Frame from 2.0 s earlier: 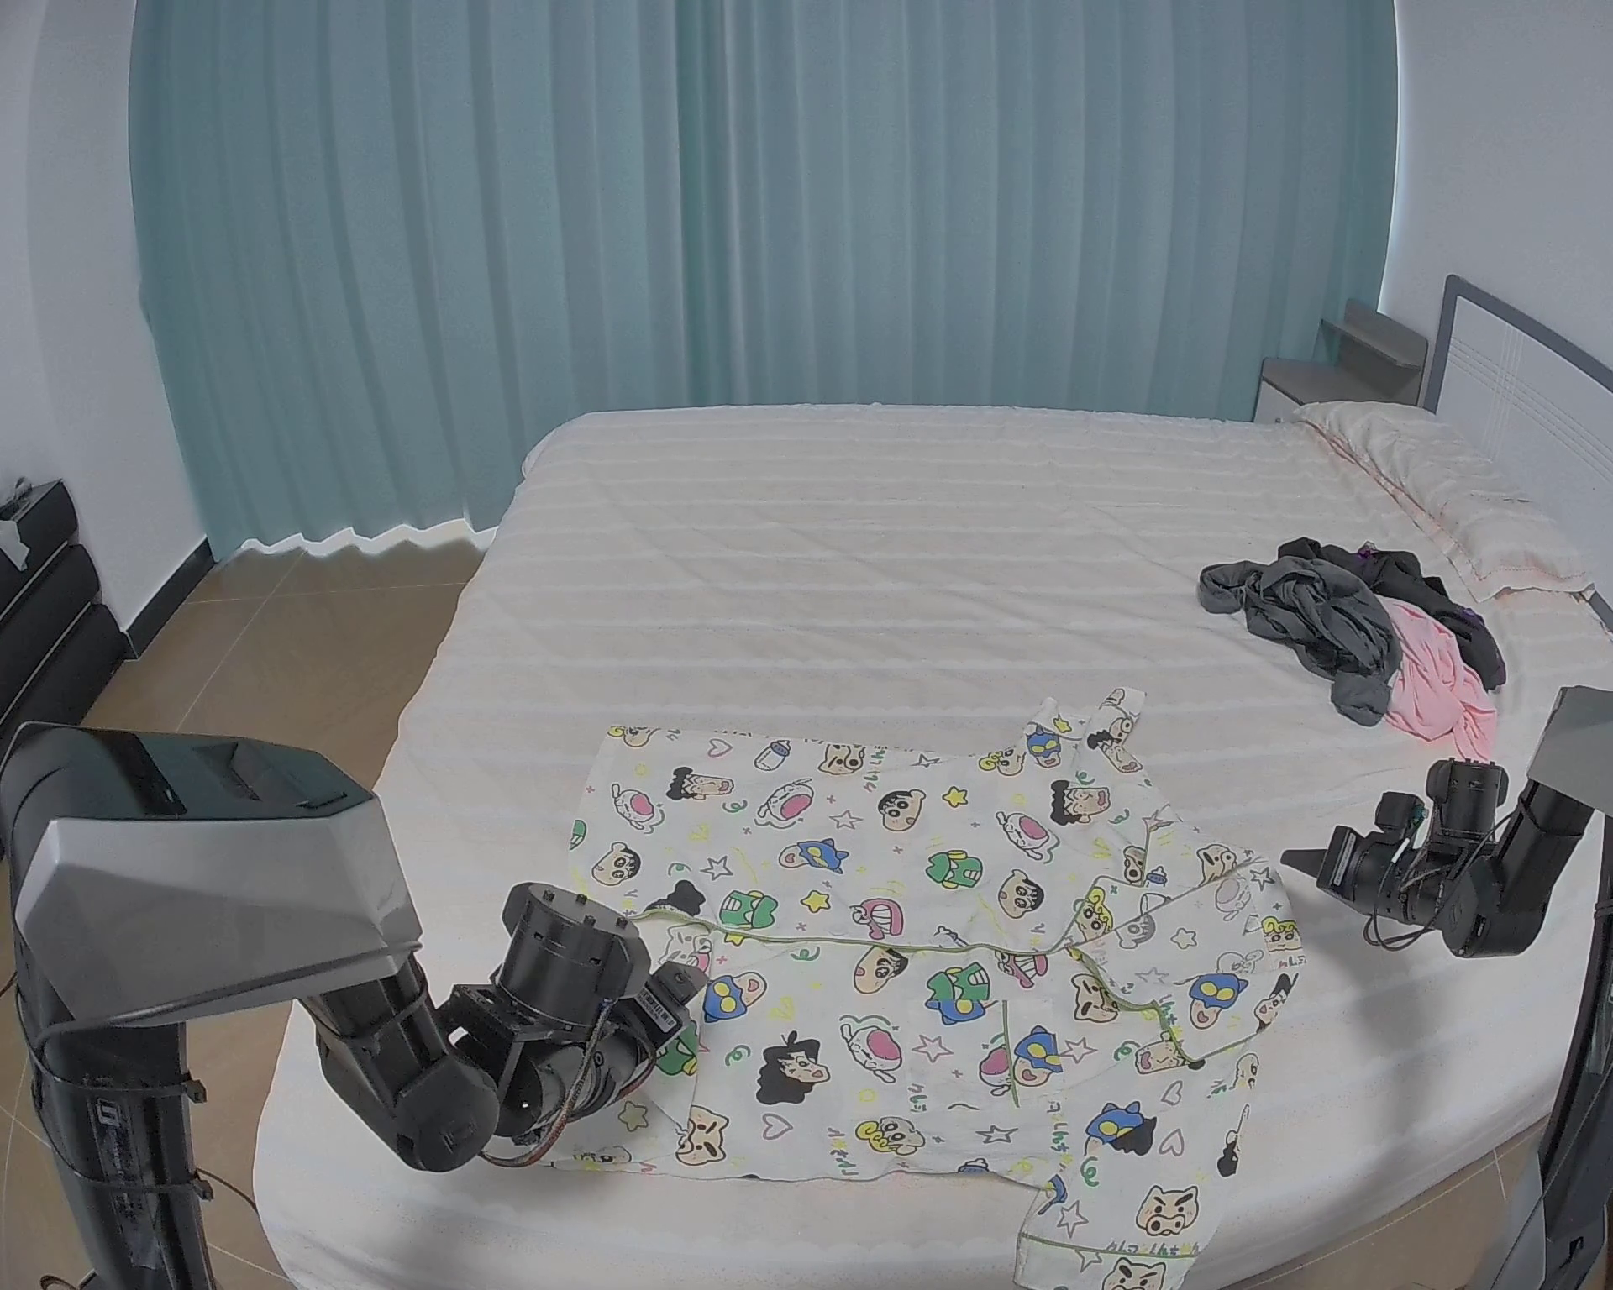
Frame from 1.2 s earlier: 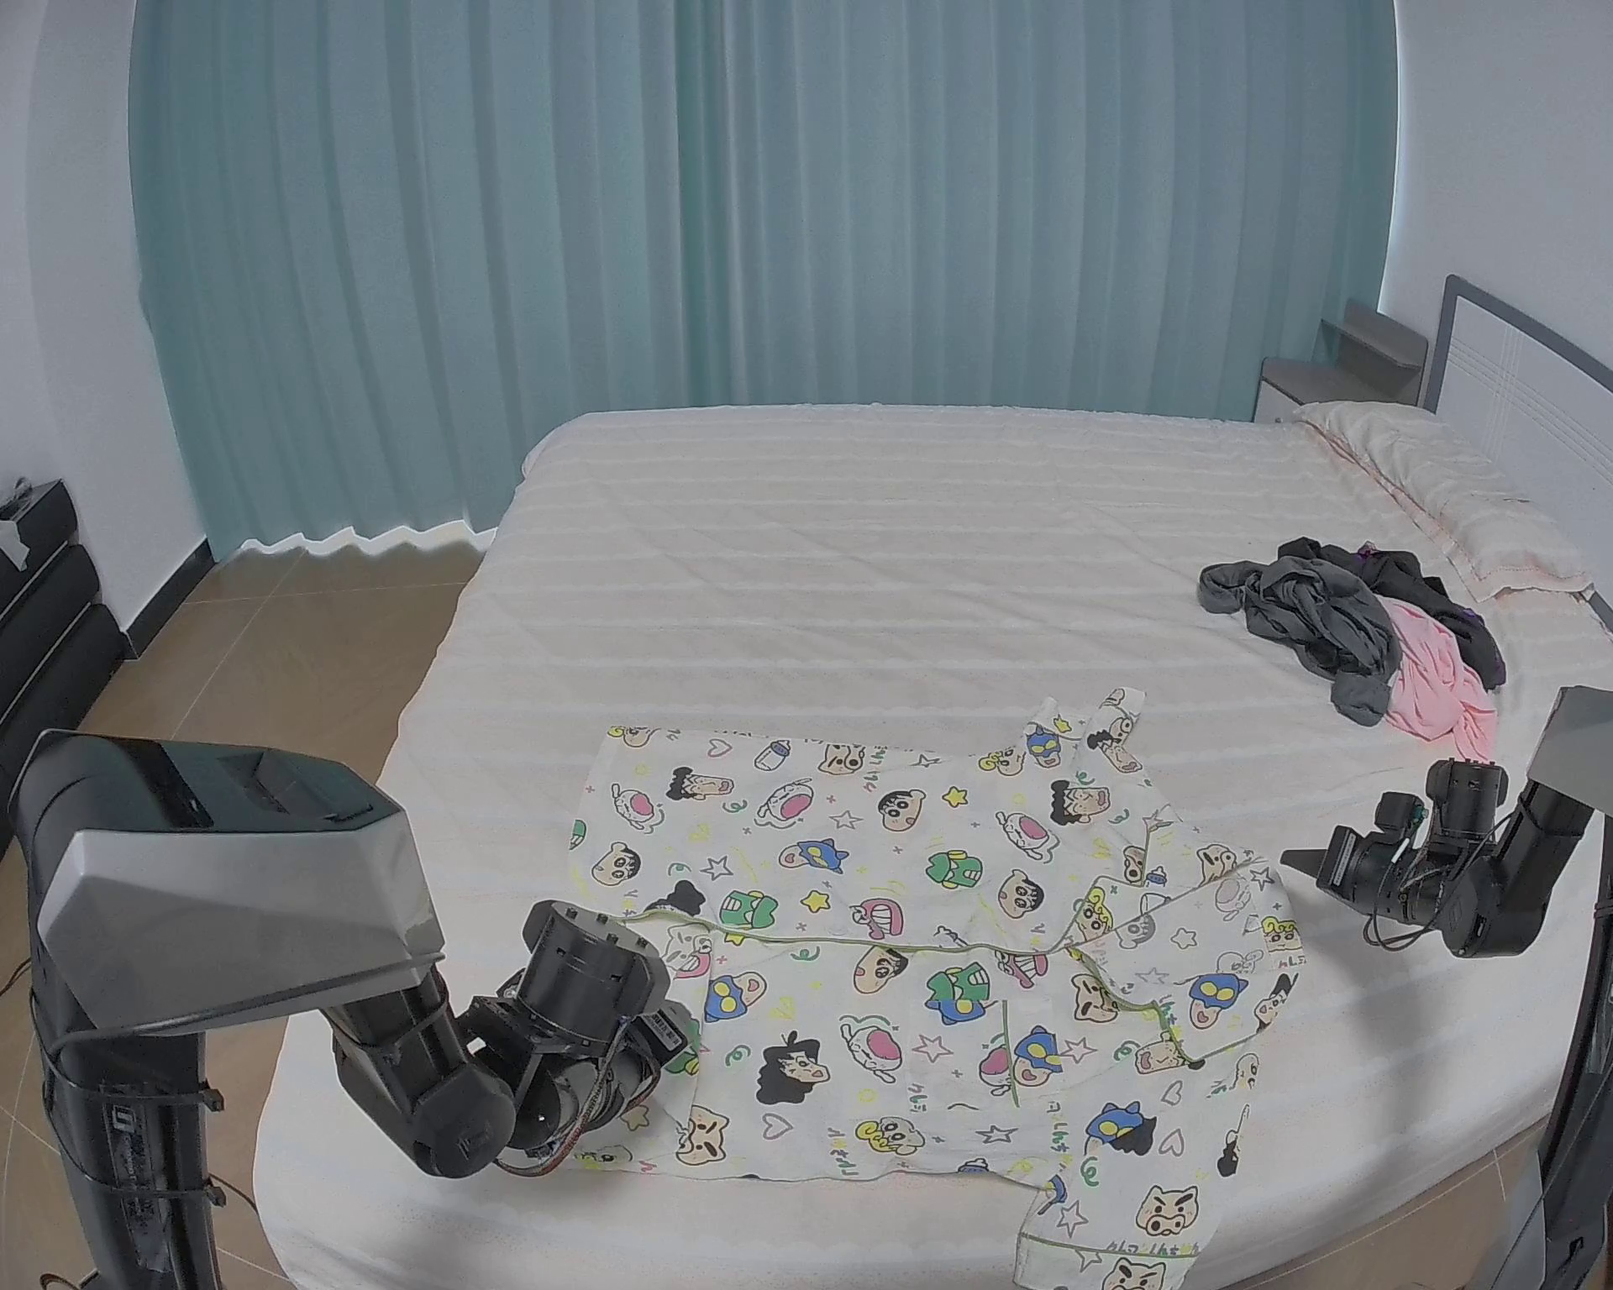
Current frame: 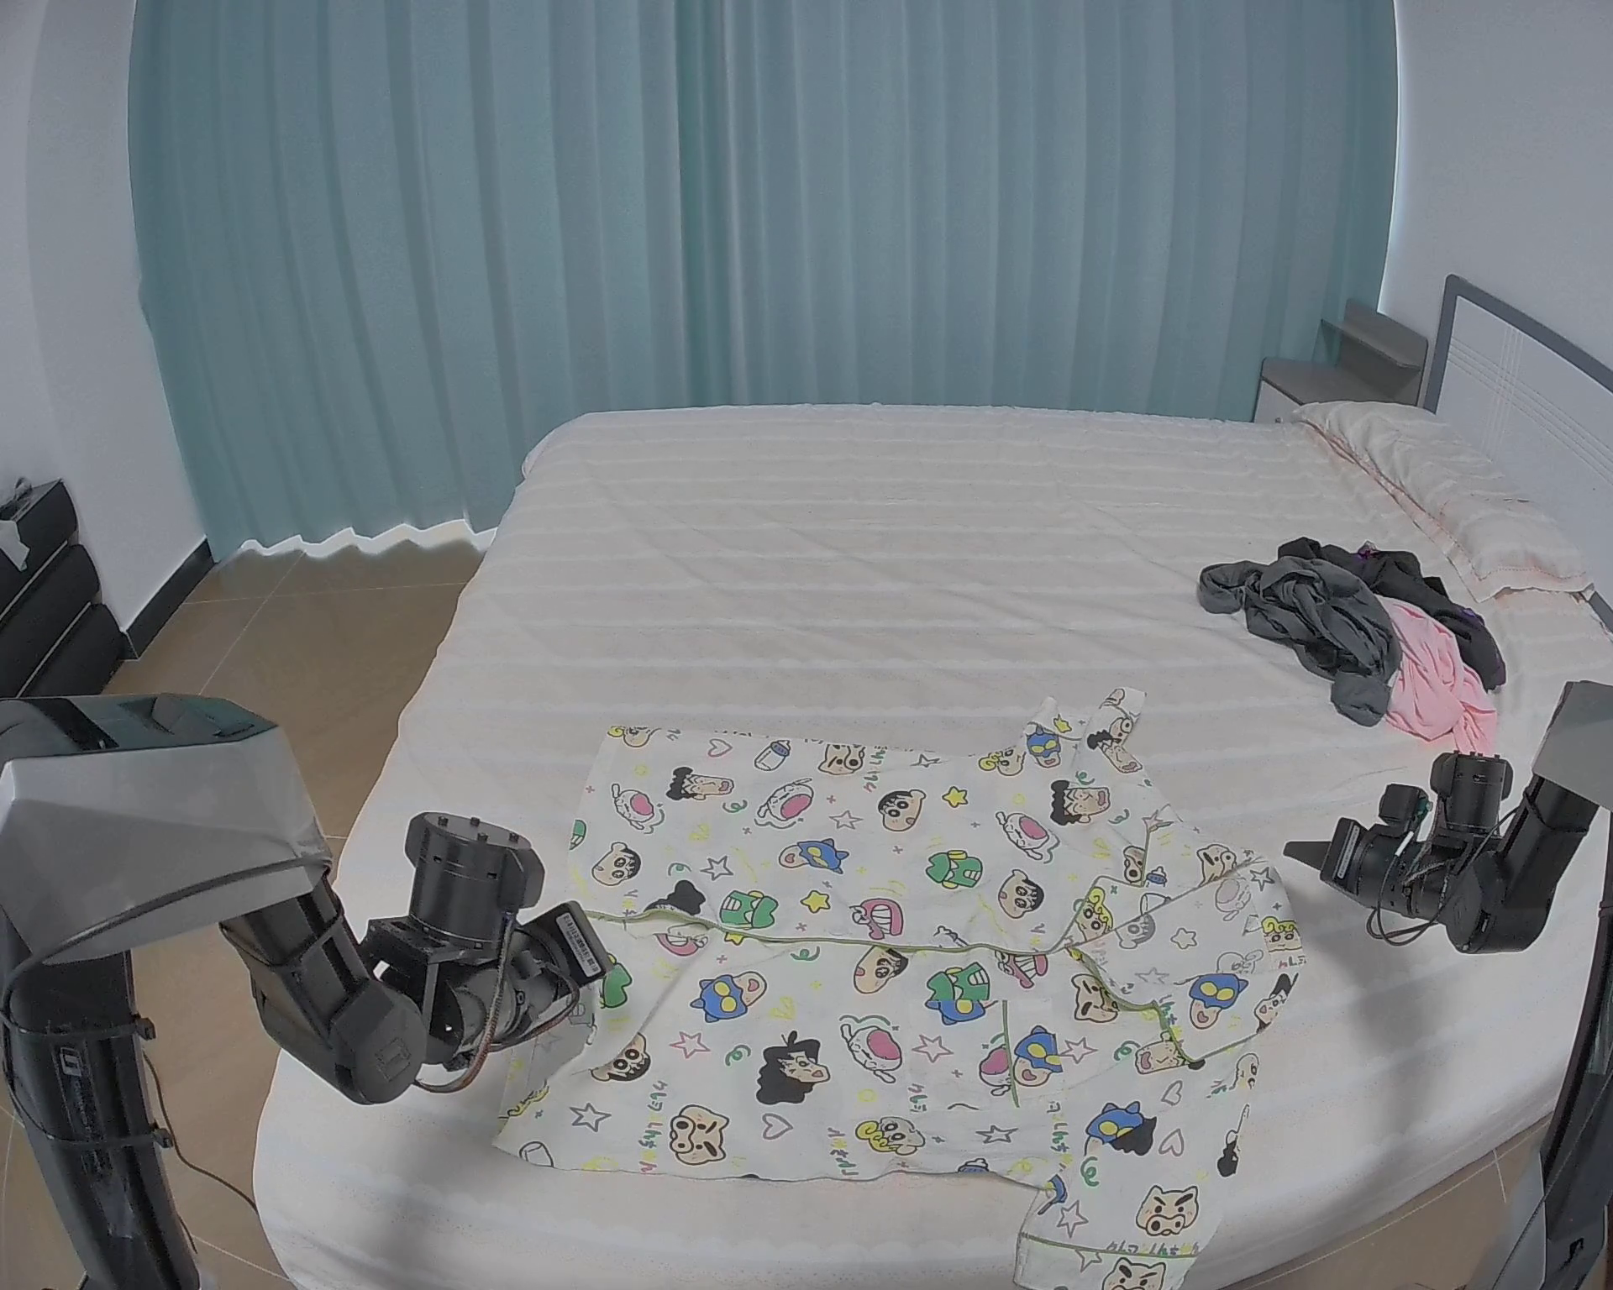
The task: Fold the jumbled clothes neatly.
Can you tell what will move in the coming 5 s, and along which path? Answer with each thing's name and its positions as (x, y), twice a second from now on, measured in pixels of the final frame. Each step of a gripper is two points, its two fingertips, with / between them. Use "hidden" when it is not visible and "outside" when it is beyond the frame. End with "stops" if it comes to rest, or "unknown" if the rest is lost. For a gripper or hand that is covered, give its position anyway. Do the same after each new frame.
robot's left gripper: (570, 950)/(574, 947) (551, 940)/(556, 938) (488, 960)/(570, 905) (516, 966)/(556, 865) (516, 953)/(552, 848) (516, 963)/(550, 858) stops
robot's right gripper: (1289, 848)/(1292, 849) (1289, 848)/(1292, 849) (1297, 827)/(1299, 829) (1240, 746)/(1242, 749) (1165, 710)/(1167, 713) (1088, 707)/(1145, 755) (1083, 732)/(1141, 767) (1145, 775)/(1148, 777) (1167, 787)/(1170, 789) (1130, 708)/(1178, 749) (1094, 757)/(1128, 784)

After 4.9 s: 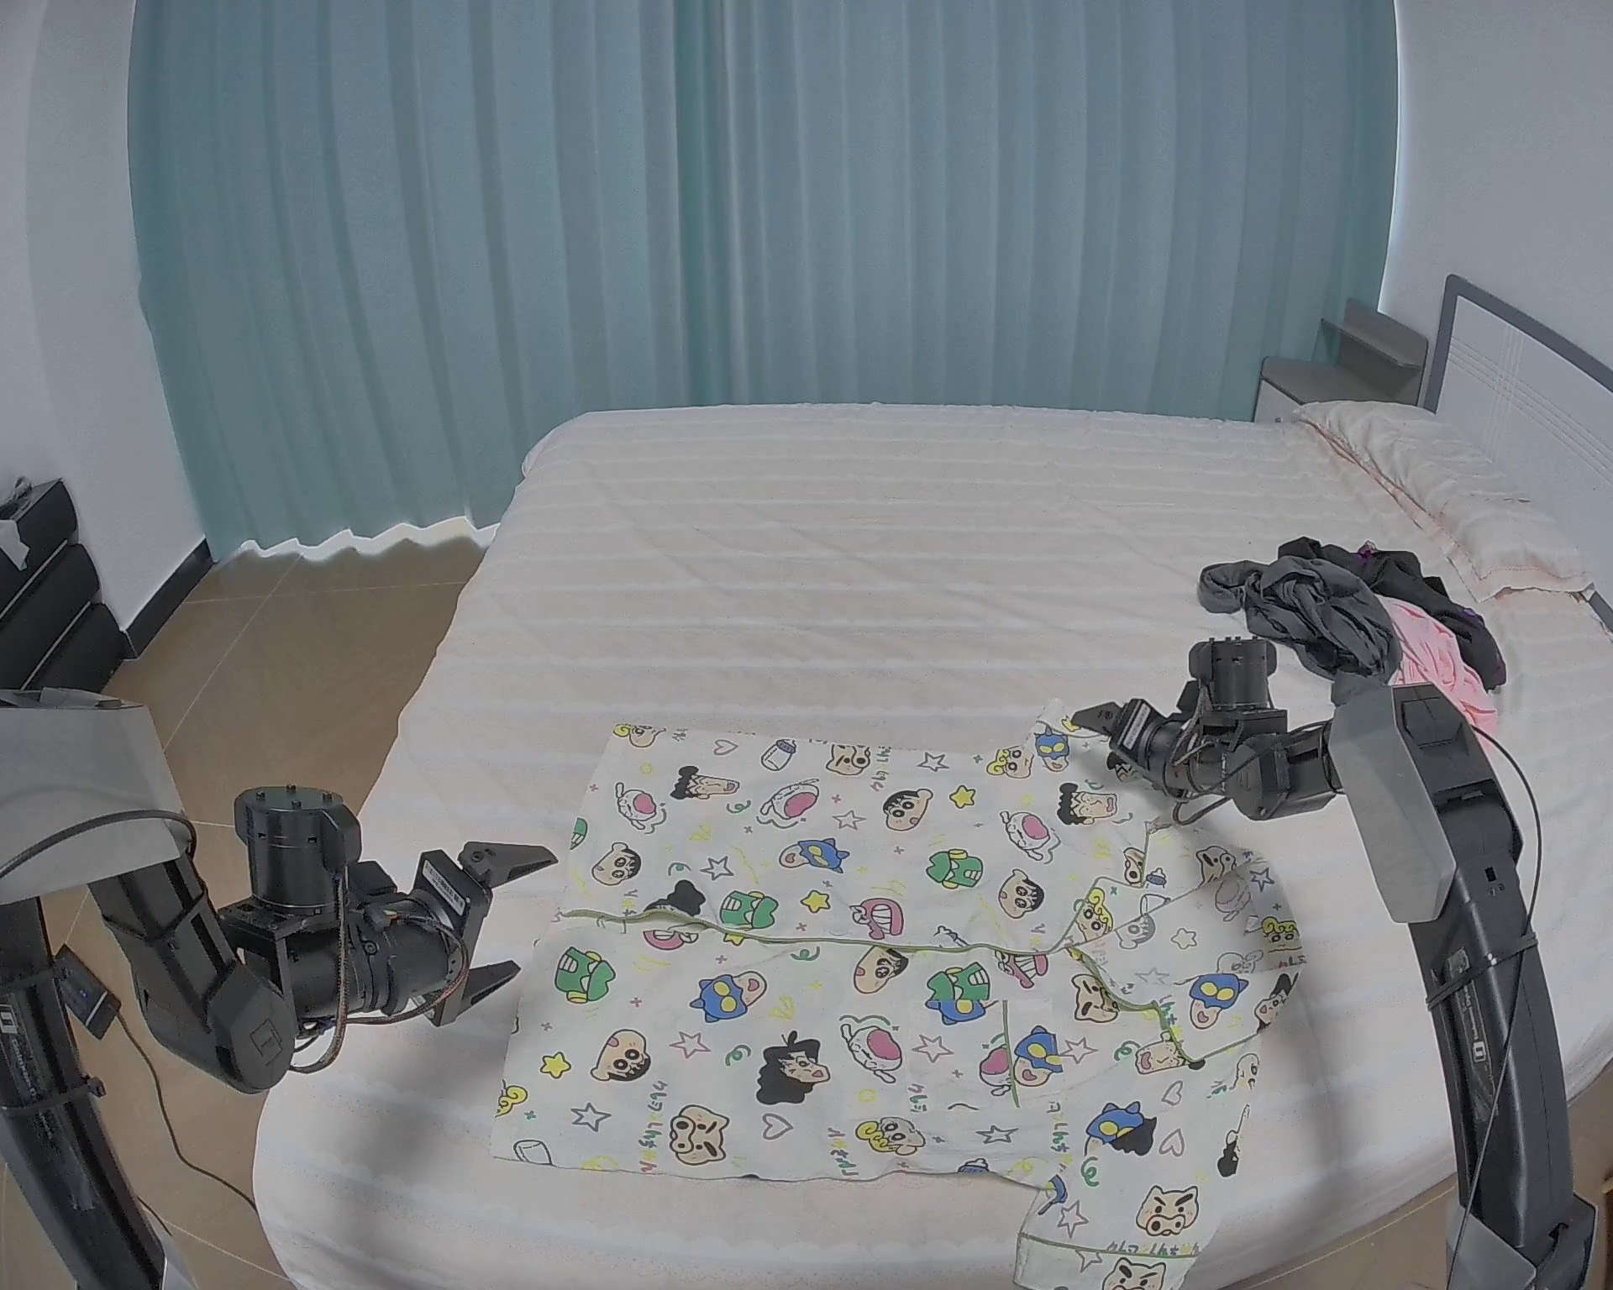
white cartoon-print pajama shirt: (910, 960) (912, 960) (912, 960) (912, 960) (905, 902) (905, 879) stops
robot's left gripper: (515, 966)/(551, 863) (515, 967)/(550, 864) (515, 968)/(550, 864) (514, 974)/(549, 871) (511, 996)/(549, 897) (513, 1048)/(584, 969) (540, 1067)/(636, 1008) (531, 1039)/(608, 996) (545, 993)/(549, 990) stops
robot's right gripper: (1081, 734)/(1134, 777) (1131, 767)/(1134, 769) (1127, 732)/(1175, 773) (1194, 713)/(1252, 770) (1246, 804)/(1305, 863) (1234, 952)/(1292, 1011) (1190, 1014)/(1253, 1070) (1185, 1022)/(1251, 1076) (1148, 1062)/(1225, 1106) (1118, 1080)/(1202, 1108) (1168, 1055)/(1173, 1057)

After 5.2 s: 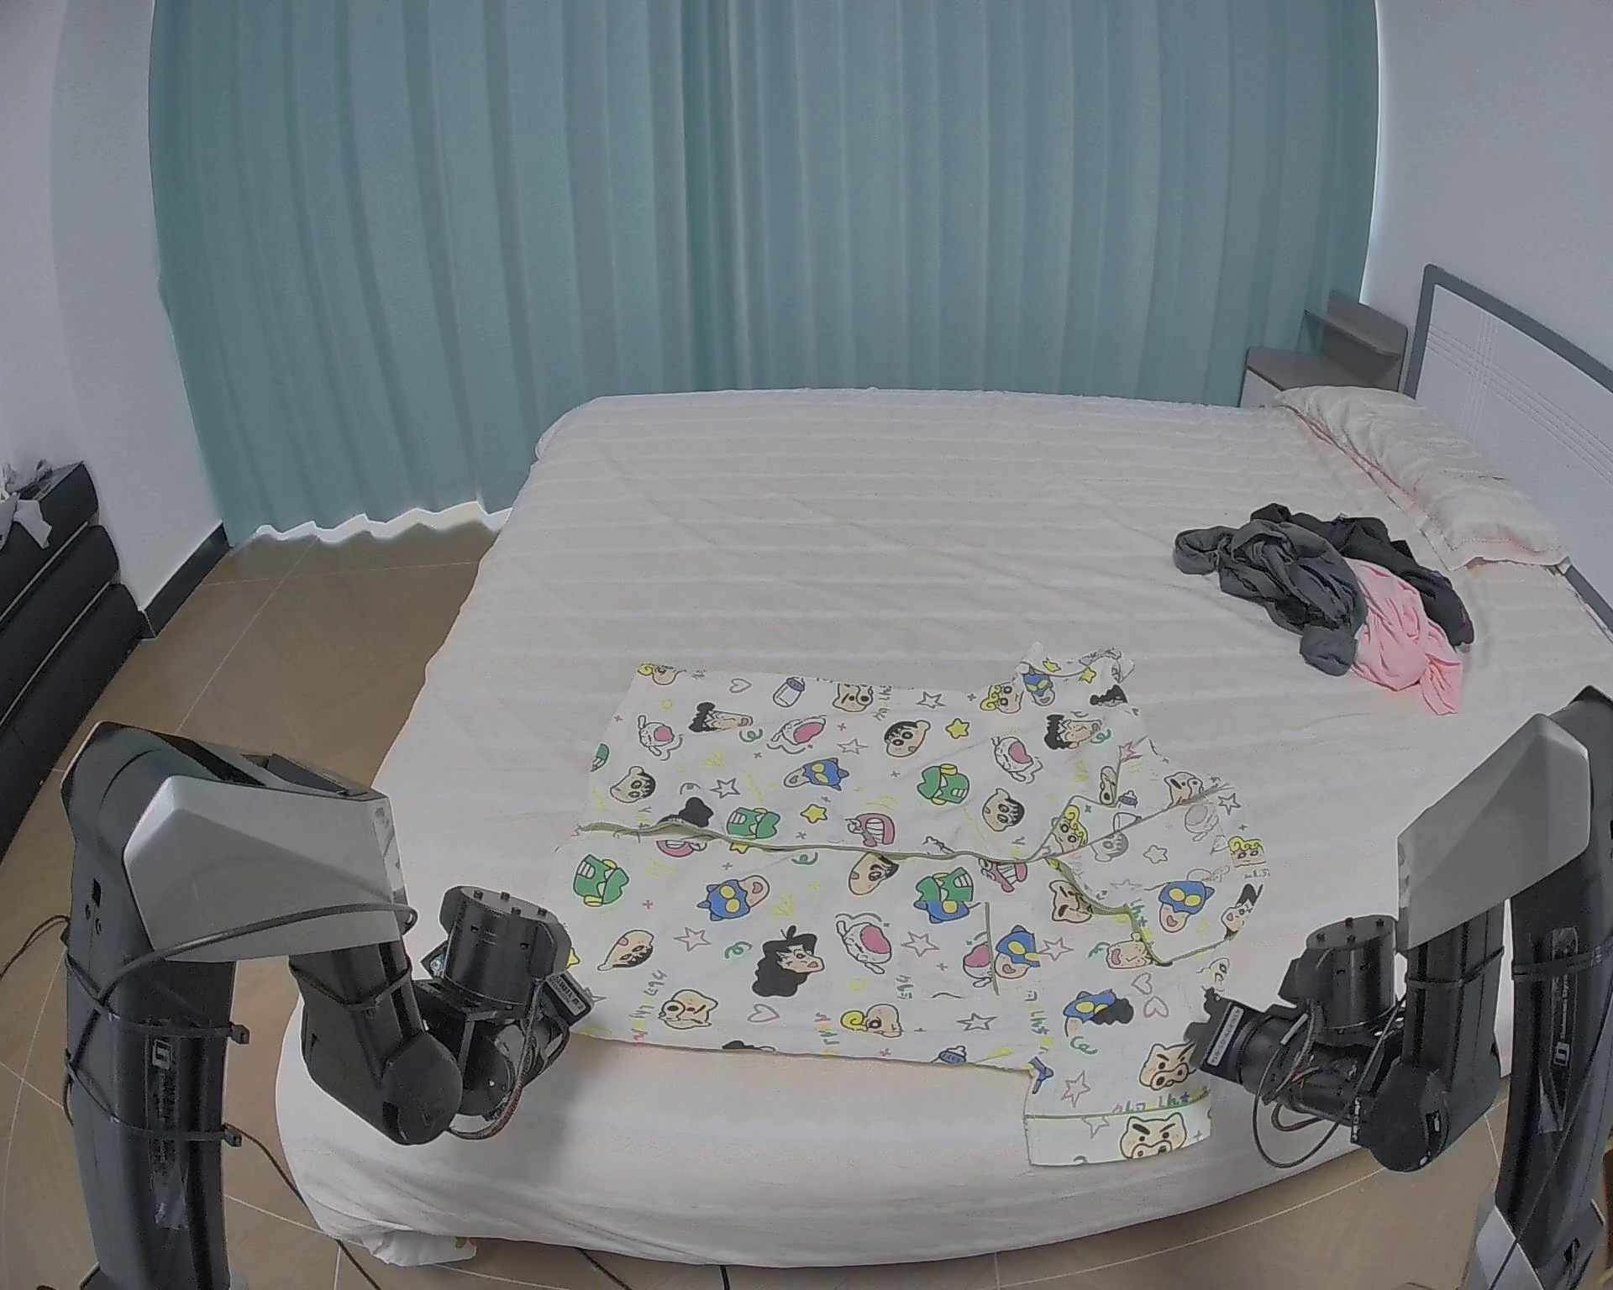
white cartoon-print pajama shirt: (905, 877) (905, 877) (905, 877) (905, 878) (908, 881) (910, 889) (911, 915) (912, 940) (912, 962) (911, 965) (910, 948)
robot's left gripper: (535, 1000)/(539, 997) (537, 1002)/(541, 999) (540, 1001)/(544, 998) (542, 998)/(546, 996) (543, 1004)/(547, 1001) (547, 1022)/(552, 1020) (529, 1097)/(533, 1095) (526, 1146)/(531, 1145) (507, 1181)/(512, 1180) (536, 1126)/(541, 1125) (551, 1014)/(556, 1012)
robot's right gripper: (1200, 1022)/(1204, 1024) (1181, 993)/(1236, 1014) (1202, 1037)/(1271, 1025) (1162, 1097)/(1223, 1072) (1200, 1105)/(1202, 1104) (1231, 1149)/(1234, 1148) (1260, 1154)/(1263, 1153) (1274, 1192)/(1277, 1191) (1289, 1206)/(1292, 1204) (1288, 1173)/(1290, 1172) (1271, 1074)/(1274, 1073)

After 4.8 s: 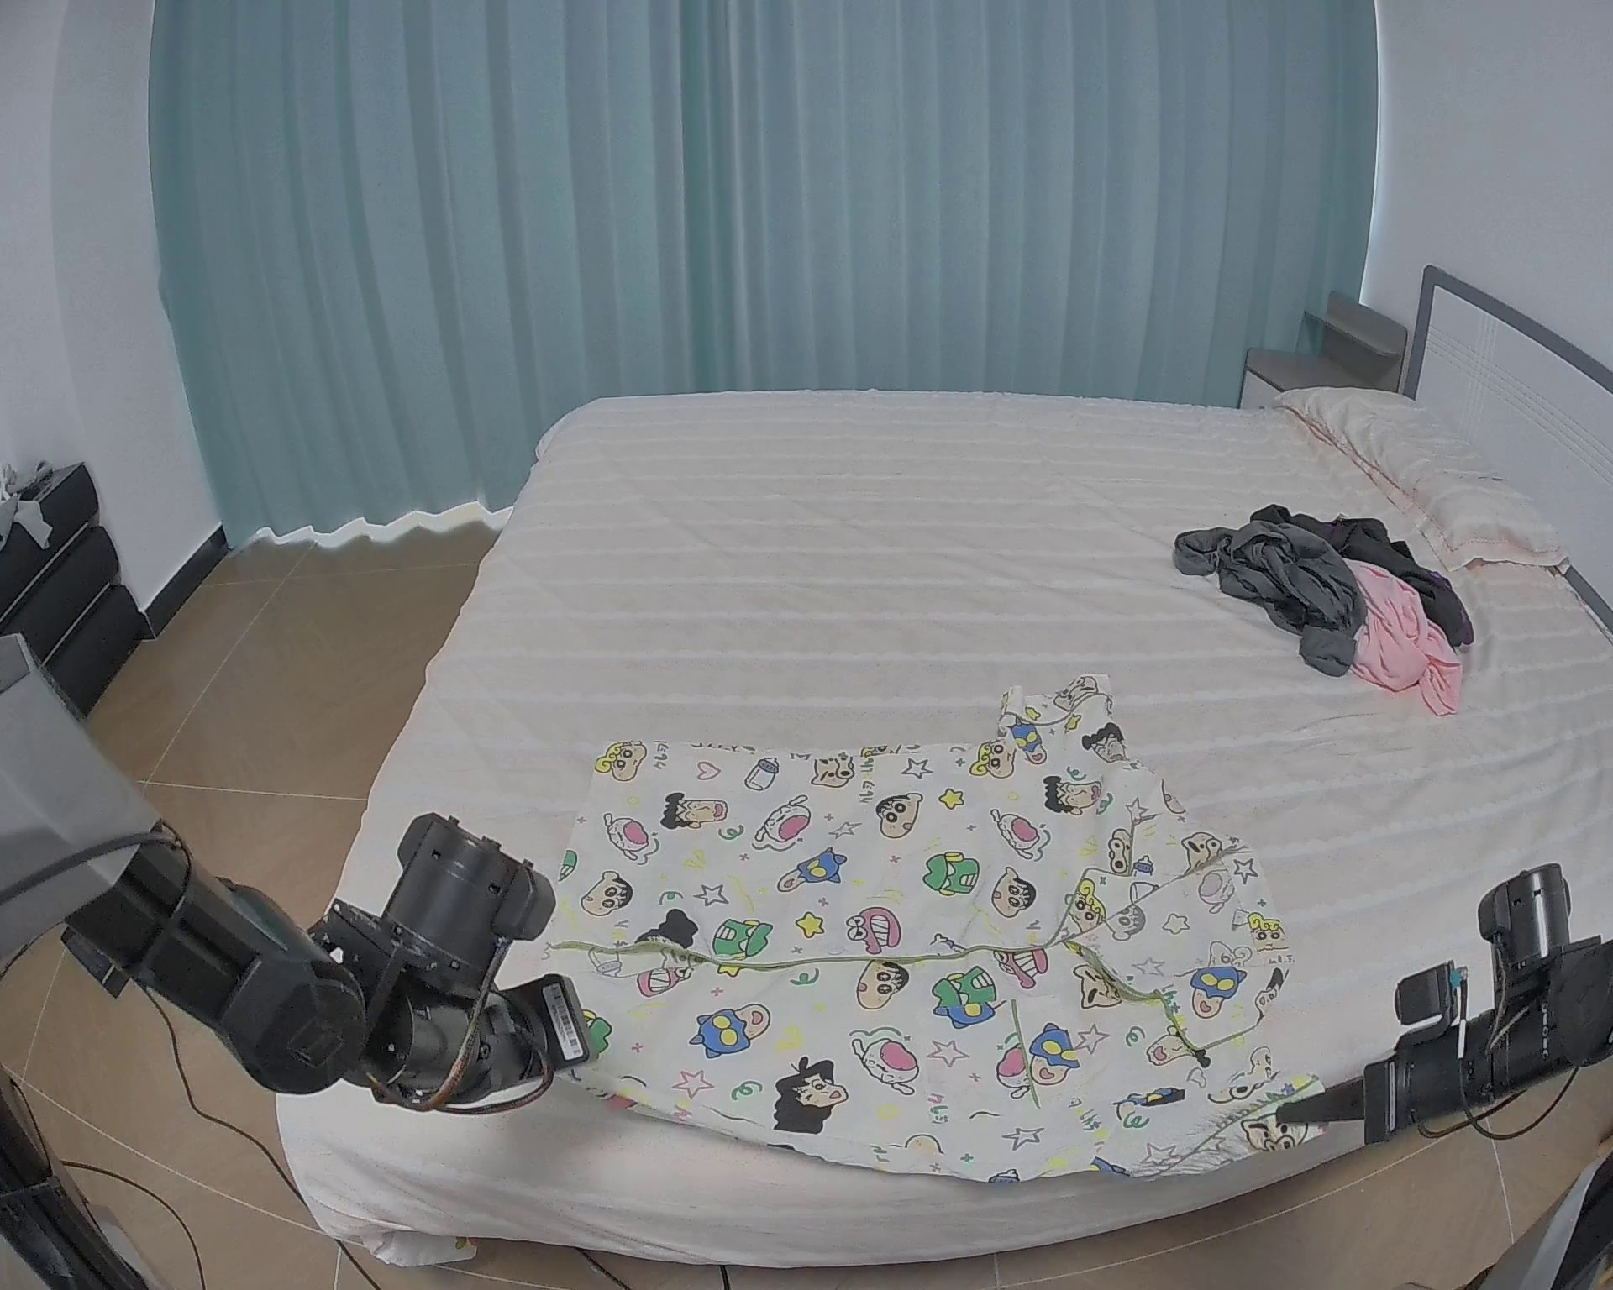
white cartoon-print pajama shirt: (910, 955) (909, 938) (907, 922) (907, 910) (905, 902) stops
robot's left gripper: (552, 1041)/(557, 1039) (545, 983)/(550, 981) (541, 974)/(547, 972) (546, 949)/(551, 946) (556, 926)/(561, 923) (567, 912)/(571, 908) (560, 918)/(565, 915) (552, 913)/(556, 910) (539, 921)/(568, 903) (501, 945)/(593, 873) (506, 997)/(585, 897)
robot's right gripper: (1278, 1105)/(1281, 1104) (1266, 1037)/(1268, 1036) (1255, 983)/(1258, 983) (1247, 927)/(1250, 928) (1229, 895)/(1232, 896) (1210, 878)/(1212, 879) (1187, 860)/(1190, 861) (1180, 840)/(1184, 842) (1167, 843)/(1179, 851) (1163, 817)/(1222, 898) (1153, 821)/(1211, 905)

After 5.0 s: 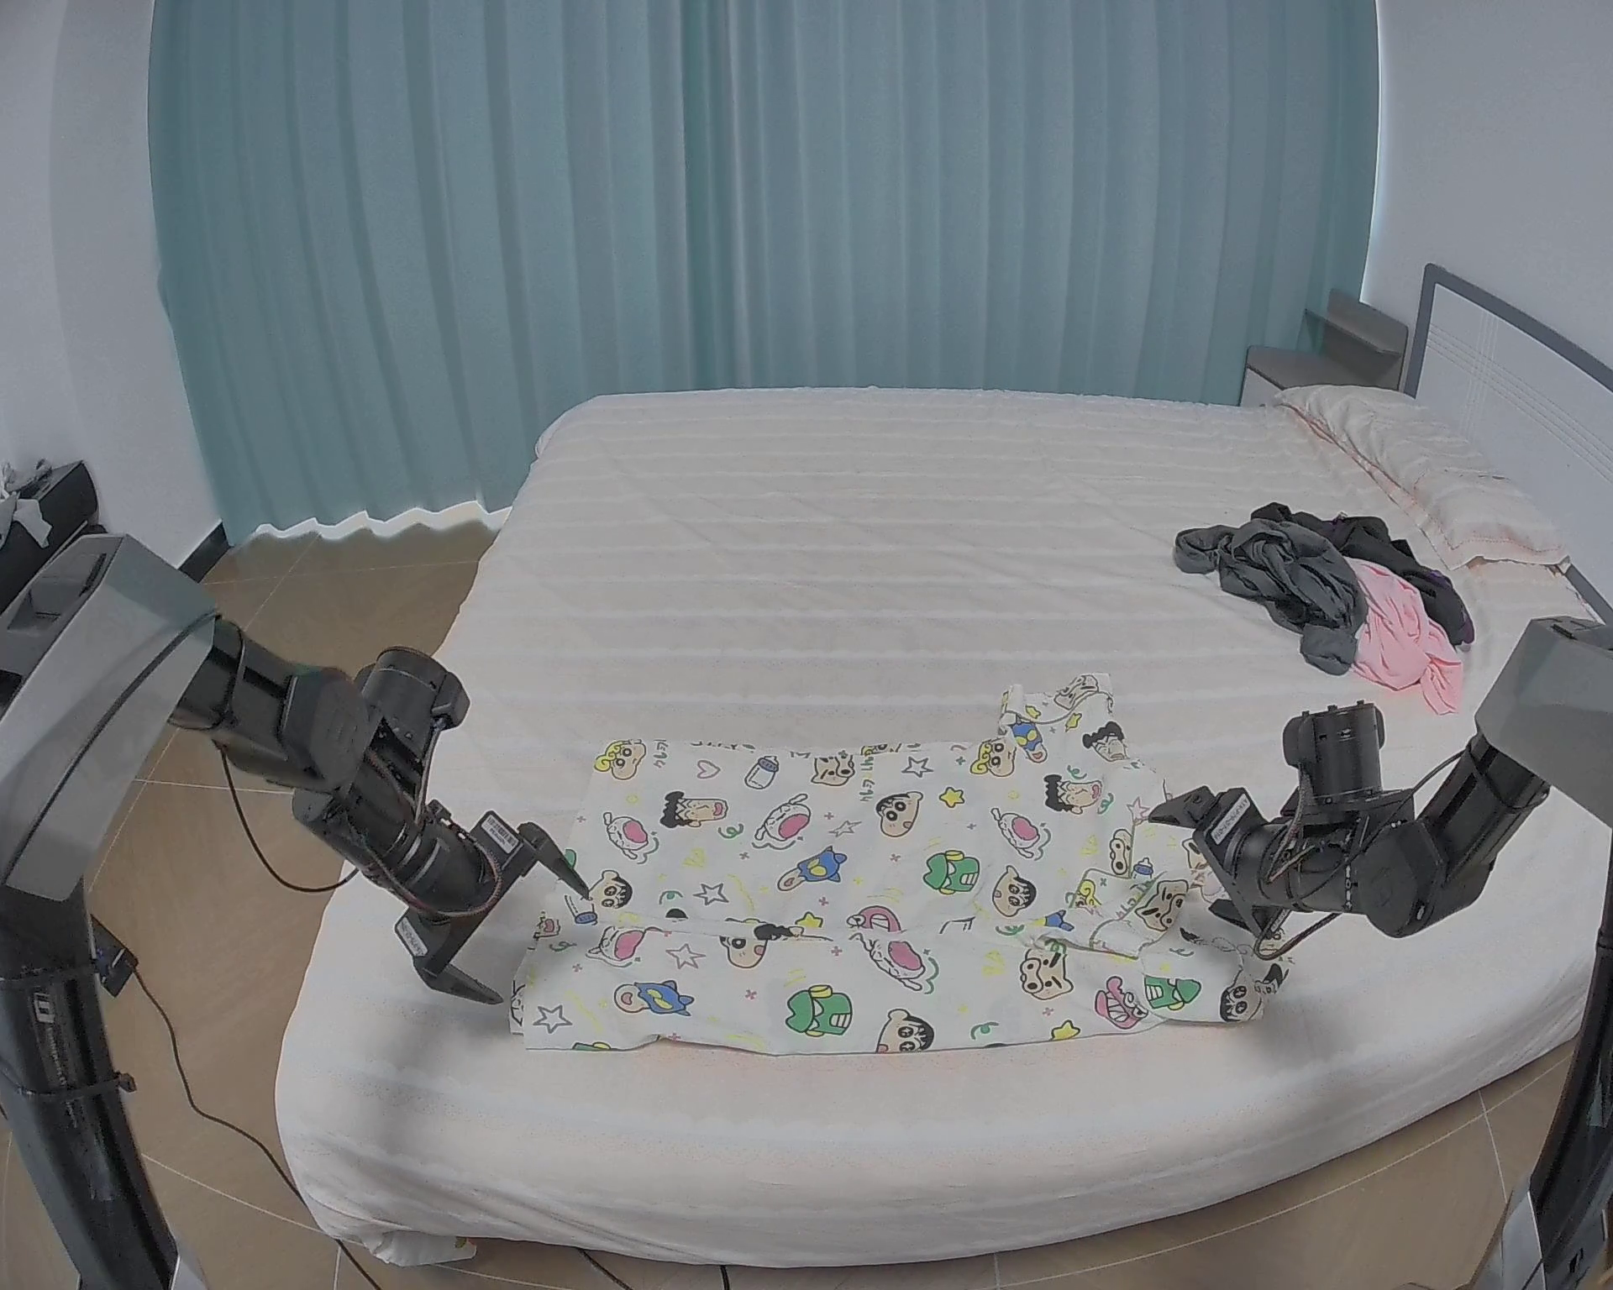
robot's left gripper: (506, 997)/(585, 897) (544, 1034)/(617, 923) stops
robot's right gripper: (1153, 821)/(1211, 905) (1133, 835)/(1193, 913) (1155, 872)/(1167, 887) (1179, 879)/(1182, 882) (1205, 865)/(1208, 869) (1223, 910)/(1228, 913) (1165, 967)/(1260, 1023) (1049, 923)/(1146, 987) (939, 942)/(1042, 991) (948, 893)/(1045, 945) (910, 883)/(1009, 935)

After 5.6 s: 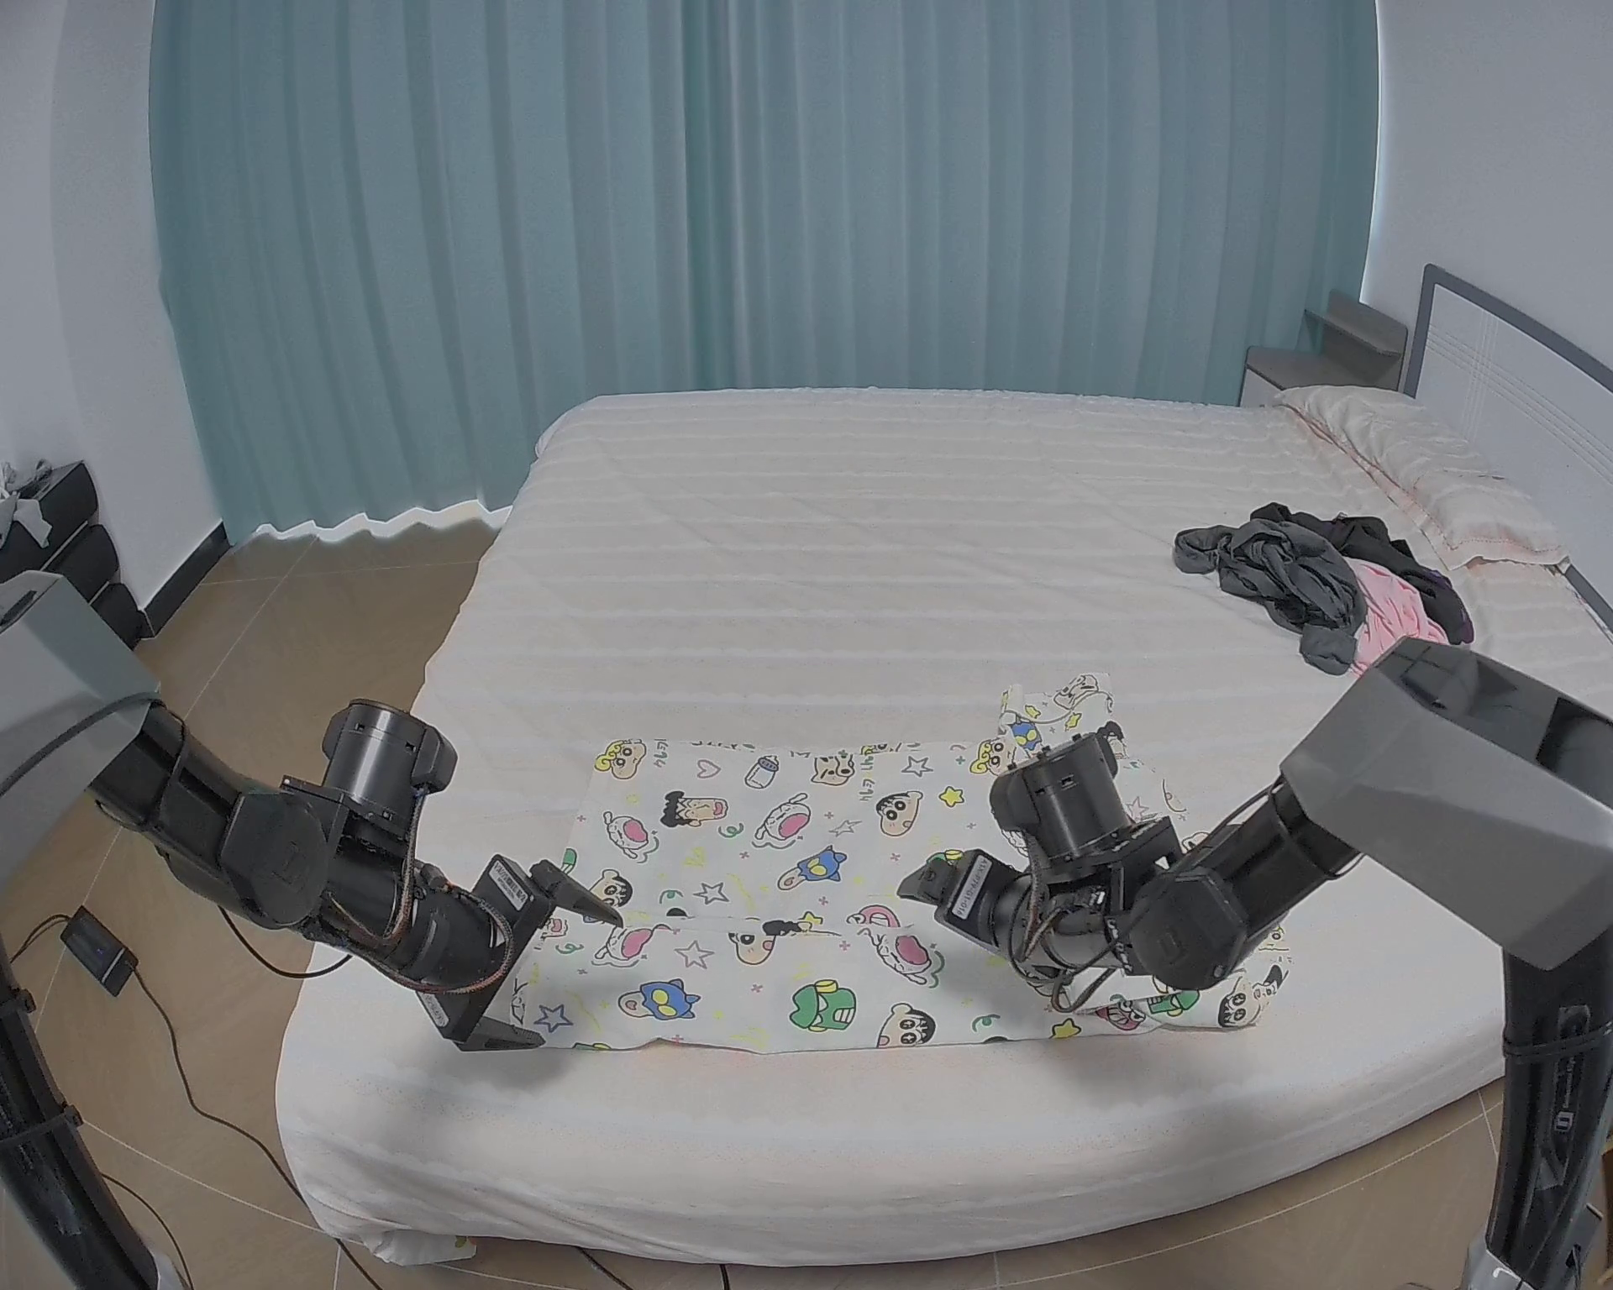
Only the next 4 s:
robot's right gripper: (919, 894)/(1020, 951) (1067, 946)/(1157, 1019) (1144, 911)/(1197, 1000) (1164, 936)/(1203, 1025) (1151, 919)/(1186, 1011) (1167, 973)/(1169, 978) (1169, 981)/(1175, 992) (1138, 922)/(1180, 1006) (1160, 956)/(1169, 975)

